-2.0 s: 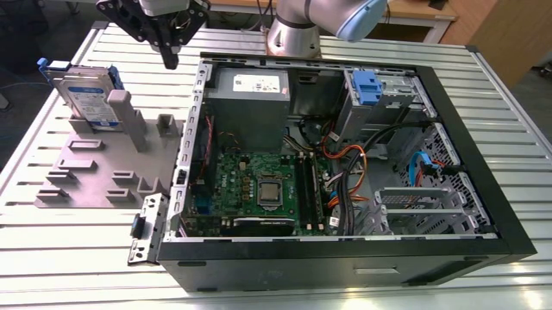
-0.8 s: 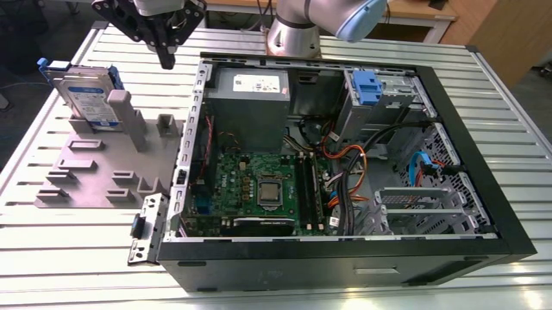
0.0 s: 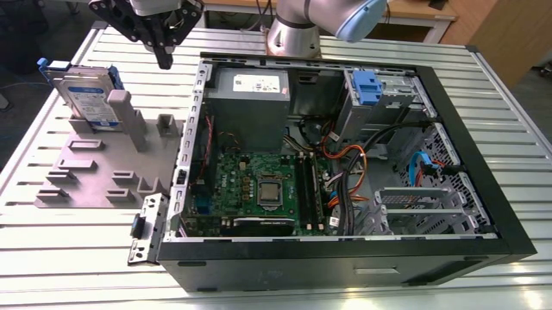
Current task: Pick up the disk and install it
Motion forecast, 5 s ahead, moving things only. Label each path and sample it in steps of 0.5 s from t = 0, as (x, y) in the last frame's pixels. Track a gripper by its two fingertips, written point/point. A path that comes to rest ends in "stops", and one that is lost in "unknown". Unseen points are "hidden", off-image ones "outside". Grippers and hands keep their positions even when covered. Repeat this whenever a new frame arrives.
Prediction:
gripper: (170, 65)/(170, 65) (169, 65)/(168, 65) (167, 65)/(167, 65) (166, 65)/(165, 65) (164, 62)/(164, 62) (159, 60)/(158, 60) (154, 59)/(153, 59) (150, 59)/(150, 59) (148, 59)/(147, 59) stops

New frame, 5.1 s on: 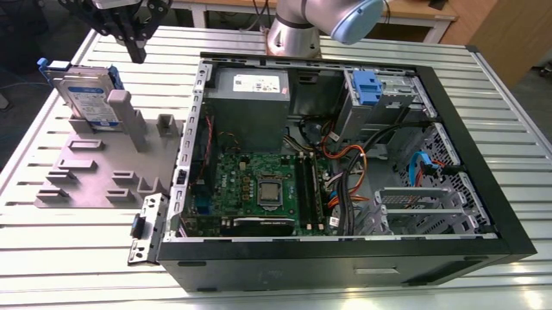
gripper: (143, 59)/(143, 59) (141, 59)/(140, 59) (139, 59)/(138, 59) (137, 59)/(136, 59) (135, 60)/(134, 59) (133, 58)/(132, 58) (129, 54)/(128, 54) (121, 52)/(120, 52) (110, 52)/(109, 52) (96, 53)/(95, 53) (82, 53)/(81, 53)

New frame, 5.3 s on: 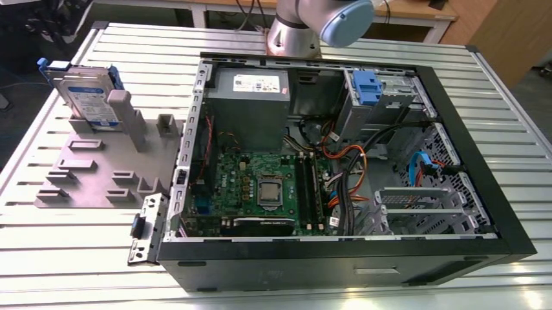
gripper: (73, 53)/(73, 53) (61, 53)/(60, 53) (52, 53)/(52, 53) stops

